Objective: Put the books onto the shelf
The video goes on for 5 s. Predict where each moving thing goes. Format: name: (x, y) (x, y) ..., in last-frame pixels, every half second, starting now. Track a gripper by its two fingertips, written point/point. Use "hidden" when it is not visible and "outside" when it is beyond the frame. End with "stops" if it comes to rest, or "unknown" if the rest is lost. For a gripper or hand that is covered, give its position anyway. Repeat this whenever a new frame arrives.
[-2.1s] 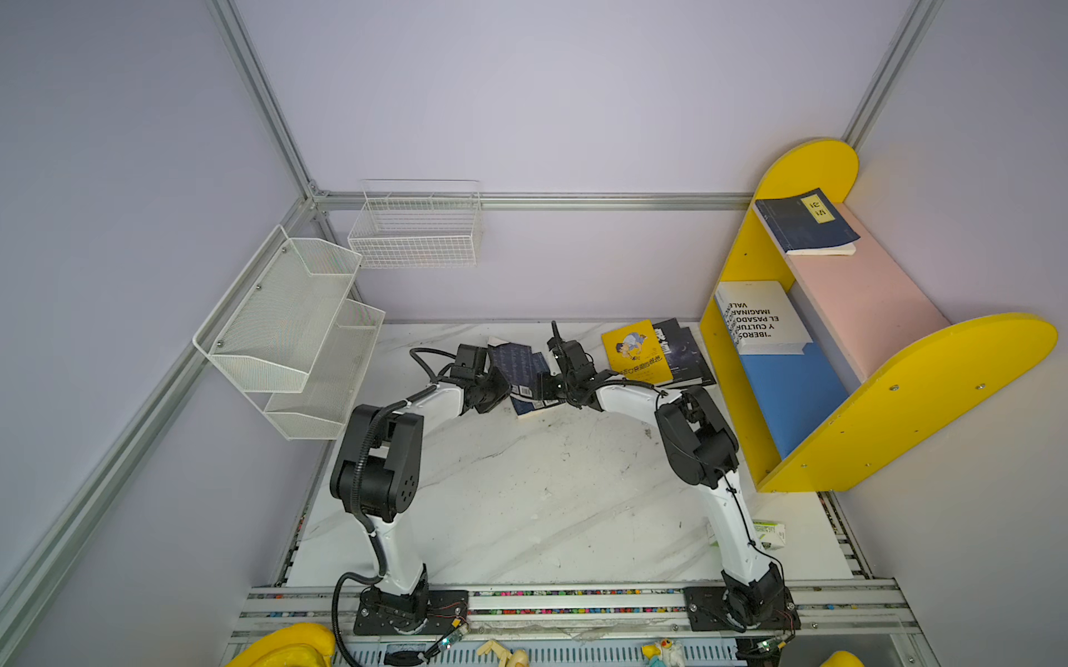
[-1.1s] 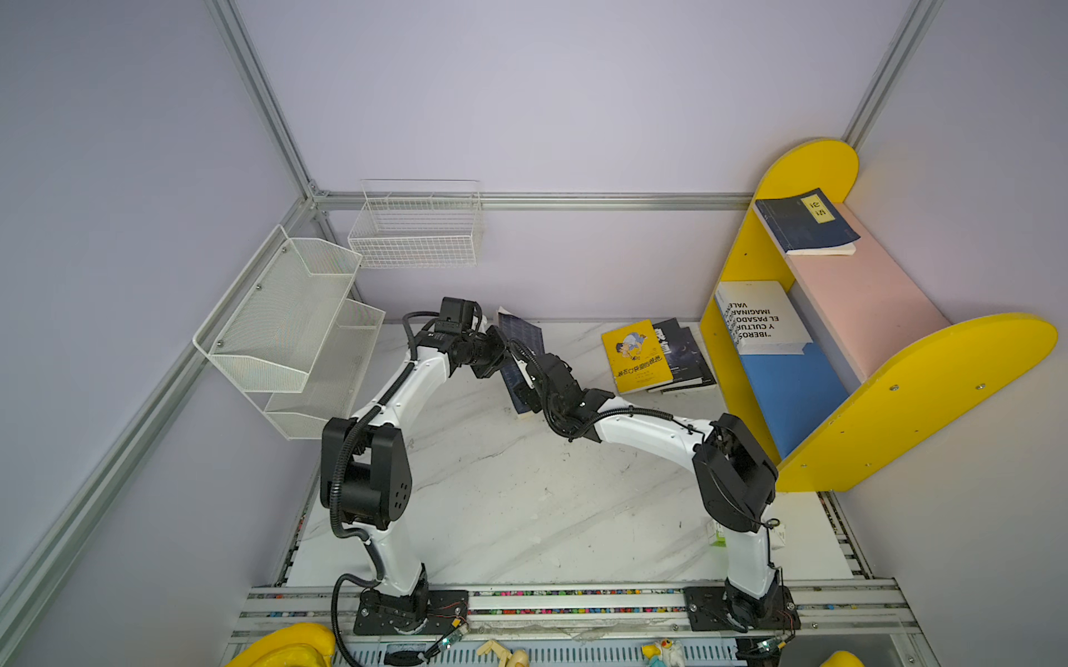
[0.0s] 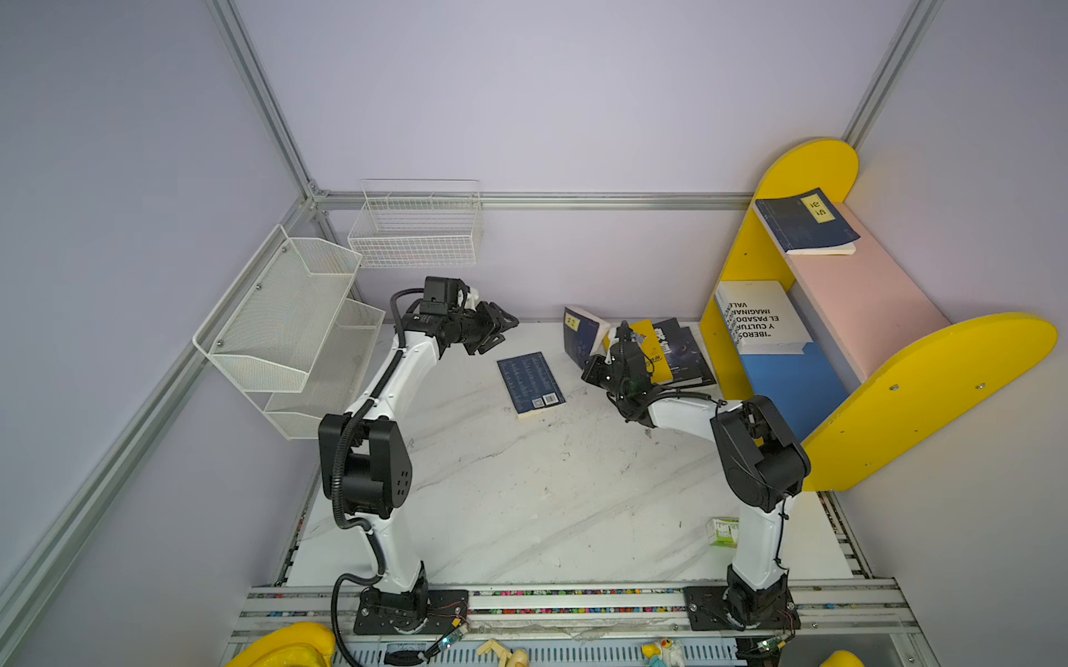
navy book with yellow label: (584, 337) (574, 350) (577, 364) (574, 357) (571, 350) stops
robot's left gripper: (505, 336)/(518, 321) (520, 360)/(534, 340) (546, 383)/(557, 364) (547, 378)/(559, 360) (549, 376)/(560, 358) (517, 331)/(525, 311) (525, 345)/(535, 326) (548, 379)/(568, 355) (551, 369)/(573, 346) (539, 371)/(567, 351) (542, 370)/(567, 350)
robot's right gripper: (581, 361)/(584, 363) (579, 368)/(579, 371) (582, 388)/(584, 392) (577, 387)/(583, 398) (578, 384)/(579, 386) (609, 283)/(609, 283) (604, 295)/(614, 303) (577, 326)/(597, 332) (571, 345)/(590, 348) (573, 362)/(591, 365) (583, 338)/(601, 341)

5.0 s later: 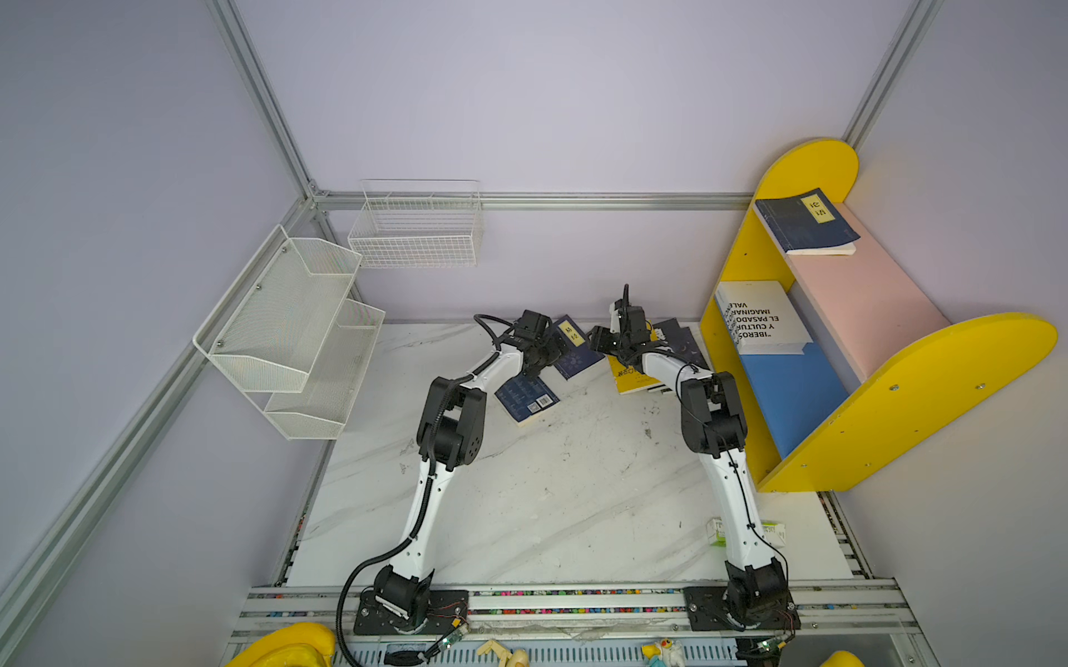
navy book with yellow label: (571, 347) (566, 350) (561, 347) (559, 349) (559, 327) (559, 314) (563, 313) (568, 314) (558, 314) (554, 303) (556, 300)
robot's left gripper: (541, 370)/(567, 350) (546, 367)/(569, 344) (558, 365)/(566, 349) (561, 366)/(562, 364) (560, 349)/(561, 348) (560, 330)/(560, 328) (564, 331)/(564, 329) (550, 336)/(553, 324) (548, 319)/(548, 318) (543, 312)/(544, 310) (546, 309)/(546, 307)
robot's right gripper: (584, 336)/(601, 340) (573, 363)/(588, 364) (571, 356)/(586, 359) (574, 360)/(592, 363) (590, 355)/(599, 377) (572, 329)/(568, 349) (568, 330)/(568, 333) (575, 334)/(575, 337) (569, 331)/(570, 344) (556, 334)/(556, 345) (559, 328)/(559, 333)

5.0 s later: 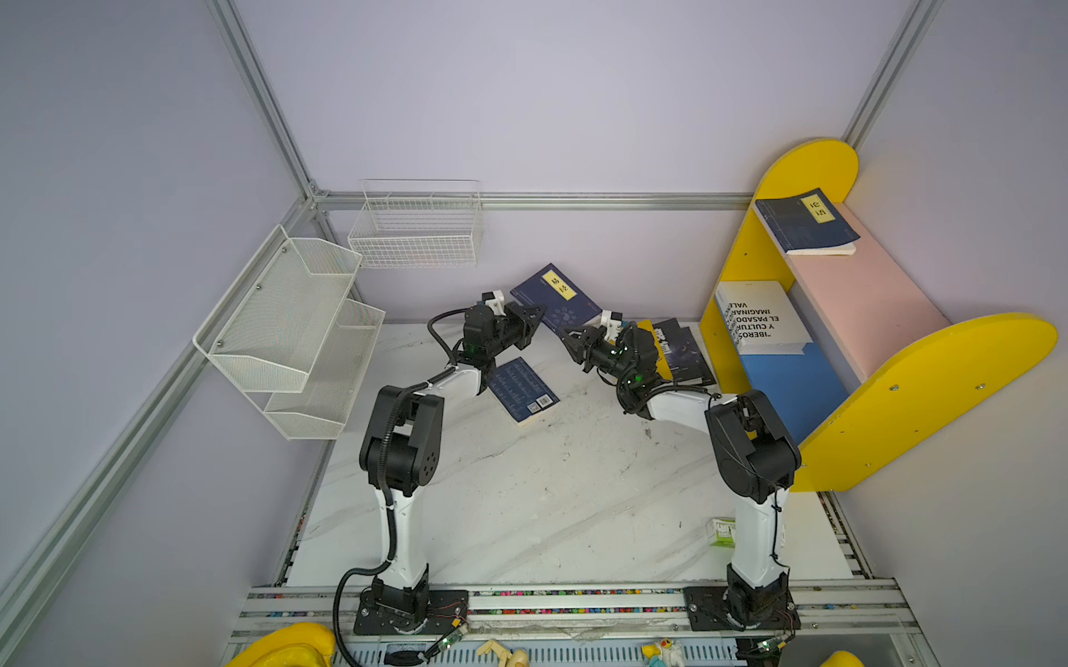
navy book with yellow label: (556, 300) (567, 297) (733, 177) (794, 180) (808, 200) (809, 202) (809, 203) (808, 208) (805, 214) stops
robot's left gripper: (546, 309)/(546, 307) (544, 312)/(546, 299) (511, 305)/(517, 288) (513, 312)/(521, 292) (517, 319)/(522, 298) (518, 321)/(522, 298) (518, 321)/(522, 296) (518, 321)/(522, 296) (520, 324)/(522, 298) (522, 329)/(523, 303) (524, 333)/(523, 307)
robot's right gripper: (559, 328)/(559, 333) (569, 318)/(569, 320) (692, 208)/(693, 211) (781, 217)/(782, 221) (788, 224)/(789, 228) (782, 227)/(783, 230) (785, 226)/(786, 229) (784, 226)/(784, 229) (789, 215)/(791, 235) (801, 212)/(804, 238) (798, 218)/(804, 244)

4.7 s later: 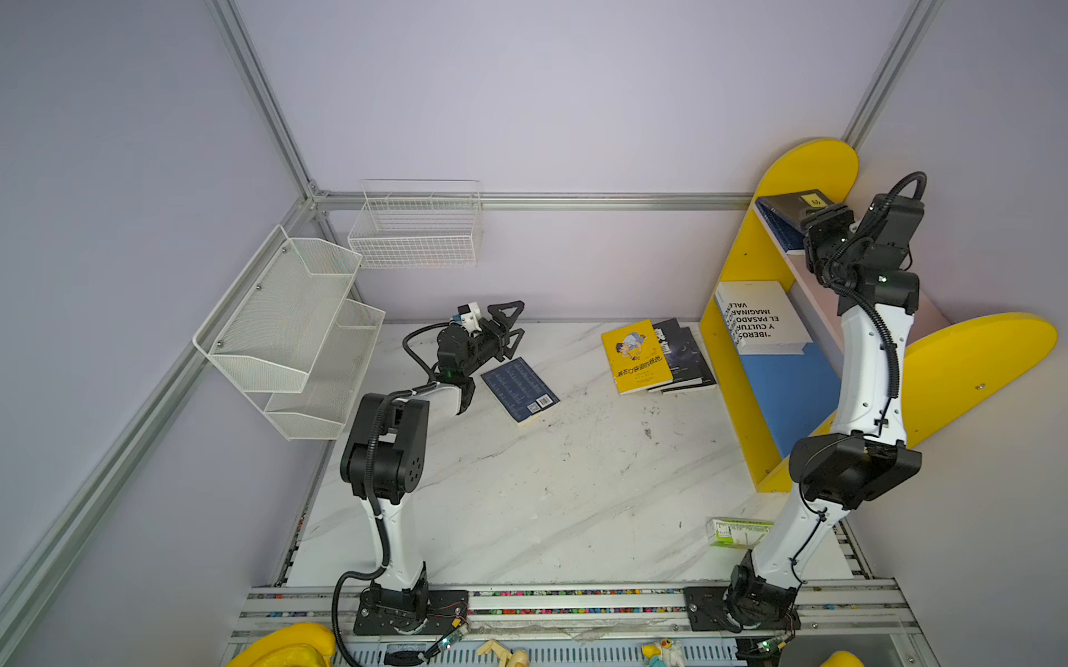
yellow book: (636, 355) (636, 355) (636, 355) (636, 355) (636, 355) (636, 355) (636, 355) (636, 355) (629, 356) (598, 369) (582, 376)
robot's left gripper: (523, 330)/(523, 304) (525, 333)/(523, 308) (526, 339)/(524, 313) (528, 339)/(525, 313) (528, 339)/(525, 314) (537, 342)/(541, 317) (539, 328)/(546, 307) (550, 368)/(571, 343) (556, 351)/(585, 332) (549, 401)/(576, 382) (552, 391)/(581, 375)
robot's right gripper: (804, 210)/(809, 237) (789, 216)/(797, 241) (783, 216)/(797, 244) (793, 226)/(809, 254) (787, 241)/(807, 263) (630, 296)/(656, 306) (634, 315)/(665, 331) (658, 334)/(687, 345) (645, 339)/(667, 344) (603, 371)/(617, 371) (589, 376)/(602, 375)

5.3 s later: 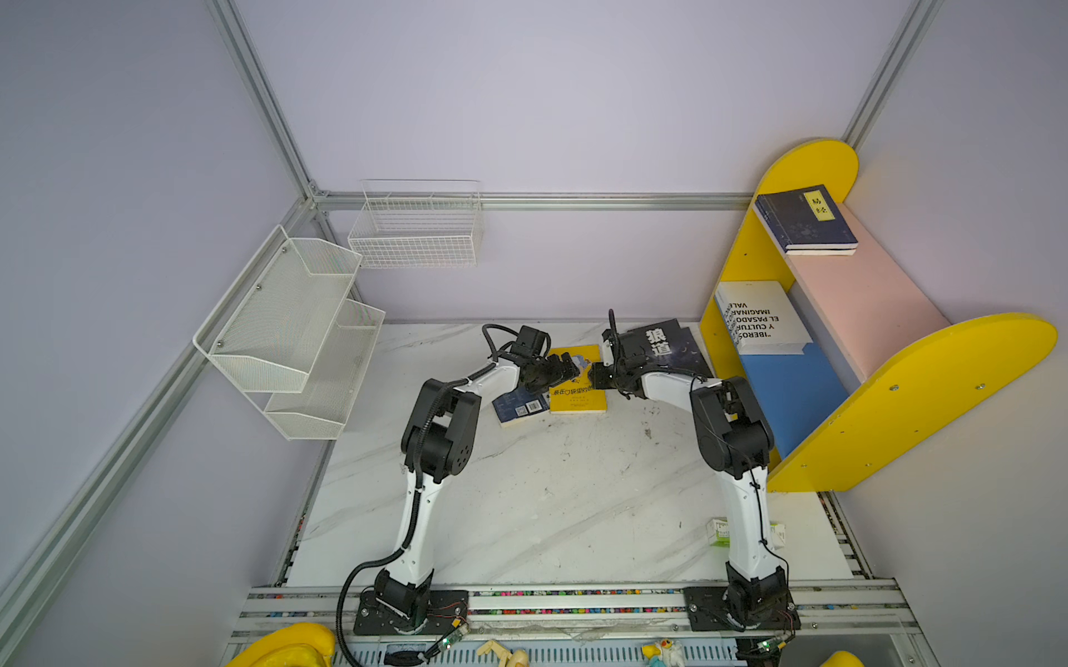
yellow book: (577, 379) (577, 376) (576, 374) (572, 359) (571, 297) (568, 291) (567, 285) (566, 282) (611, 300) (751, 285) (761, 310)
robot's left gripper: (552, 388)/(580, 372) (573, 379)/(587, 355) (570, 384)/(576, 375) (569, 379)/(571, 376) (568, 312)/(570, 309) (567, 302)/(568, 299) (567, 299)/(569, 296) (567, 298)/(568, 295) (551, 306)/(562, 283) (530, 308)/(541, 284) (531, 316)/(541, 292)
robot's right gripper: (586, 377)/(598, 376) (585, 375)/(596, 375) (580, 377)/(591, 377) (587, 366)/(609, 377) (589, 337)/(594, 358) (575, 321)/(574, 334) (566, 310)/(566, 320) (563, 310)/(562, 314) (604, 318)/(604, 322) (722, 305)/(723, 310) (733, 320)/(734, 324)

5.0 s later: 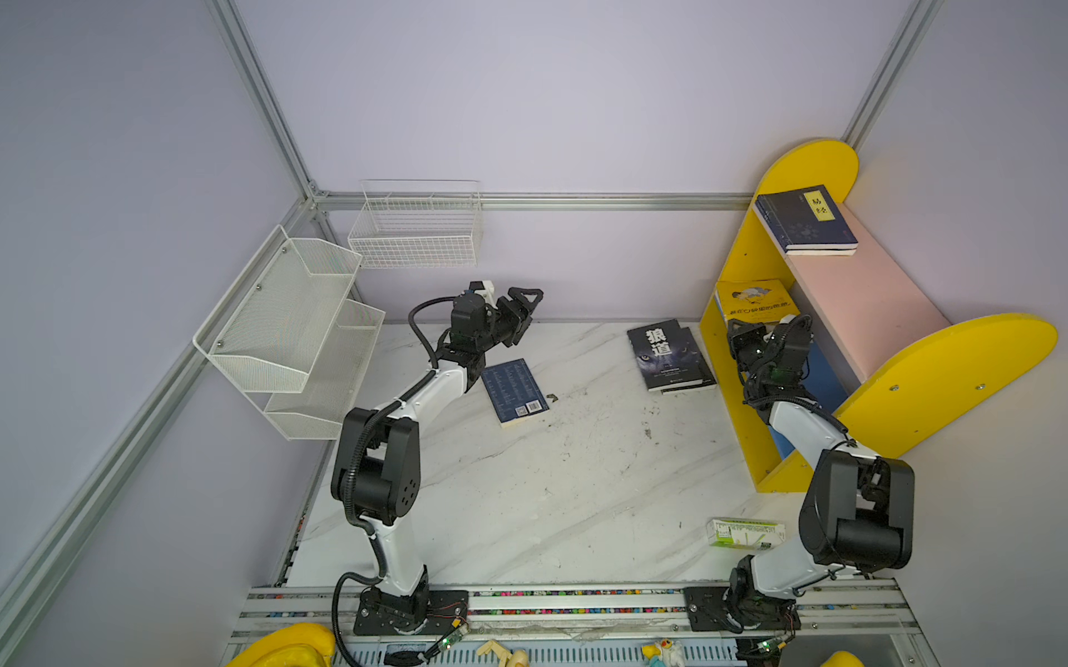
robot's left gripper: (531, 316)/(541, 292) (532, 320)/(541, 296) (532, 320)/(541, 295) (534, 323)/(542, 298) (534, 323)/(542, 298) (535, 323)/(543, 298) (535, 323)/(543, 298) (536, 323)/(543, 298) (538, 326)/(546, 300) (560, 362)/(572, 335) (564, 365)/(583, 340)
robot's right gripper: (733, 320)/(734, 324) (746, 317)/(747, 322) (745, 315)/(746, 319) (737, 320)/(738, 324) (743, 318)/(744, 322) (743, 317)/(745, 323) (746, 317)/(748, 333) (750, 320)/(754, 339) (754, 328)/(758, 348) (683, 341)/(699, 354) (669, 344)/(692, 354)

